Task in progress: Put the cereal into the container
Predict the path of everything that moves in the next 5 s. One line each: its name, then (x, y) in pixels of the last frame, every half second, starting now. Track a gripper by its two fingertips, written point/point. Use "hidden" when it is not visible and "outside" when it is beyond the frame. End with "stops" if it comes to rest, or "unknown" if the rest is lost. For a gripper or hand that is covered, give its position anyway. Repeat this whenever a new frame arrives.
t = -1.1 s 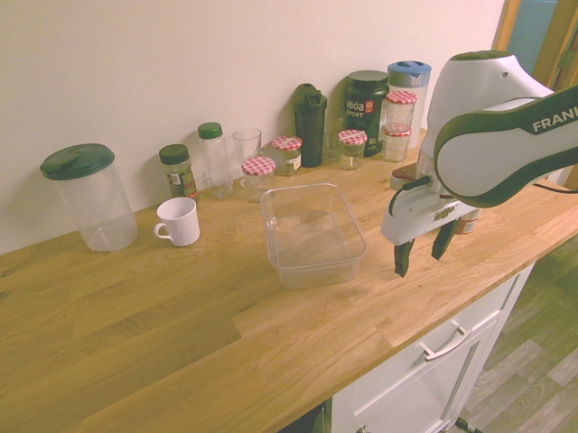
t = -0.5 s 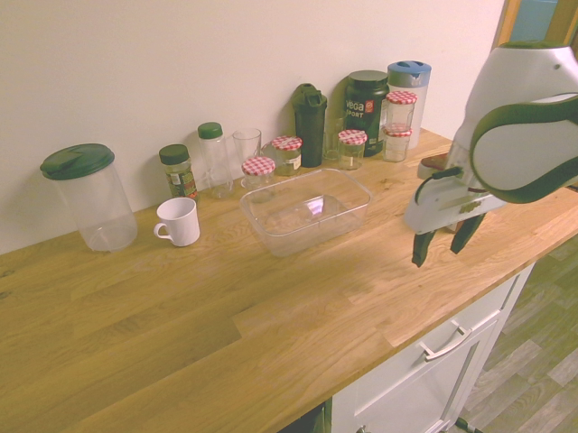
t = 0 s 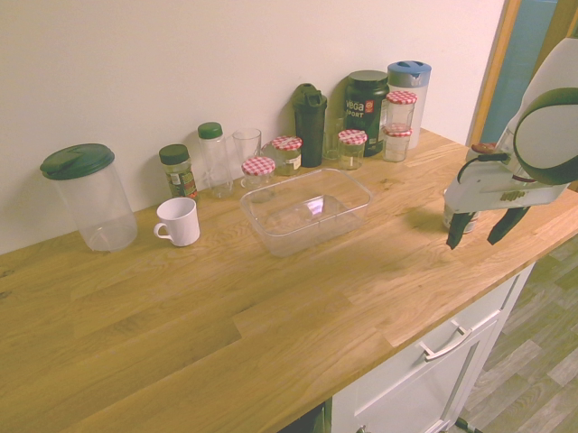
small cereal cup: (462, 212) (464, 210) (465, 209) (460, 205) (456, 202) (448, 192) (438, 174) (428, 157) (371, 144) (317, 169) (302, 190)
robot gripper: (451, 247)/(490, 243) (449, 233)/(489, 231) (447, 219)/(487, 219) (439, 211)/(477, 211) (436, 210)/(474, 208) (429, 200)/(466, 196) (419, 182)/(456, 178) (409, 165)/(446, 161) (355, 152)/(390, 145) (303, 178)/(334, 168) (290, 200)/(319, 189)

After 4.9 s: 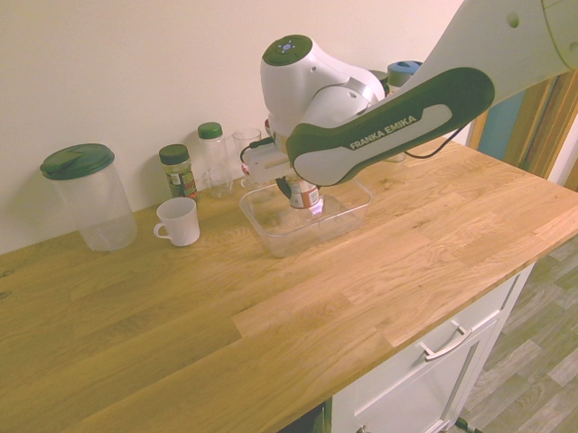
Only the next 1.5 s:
small cereal cup: (303, 189) (302, 196) (301, 204) (300, 209)
robot gripper: (290, 198)/(319, 188) (289, 207)/(318, 197) (287, 215)/(318, 206) (286, 220)/(318, 212)

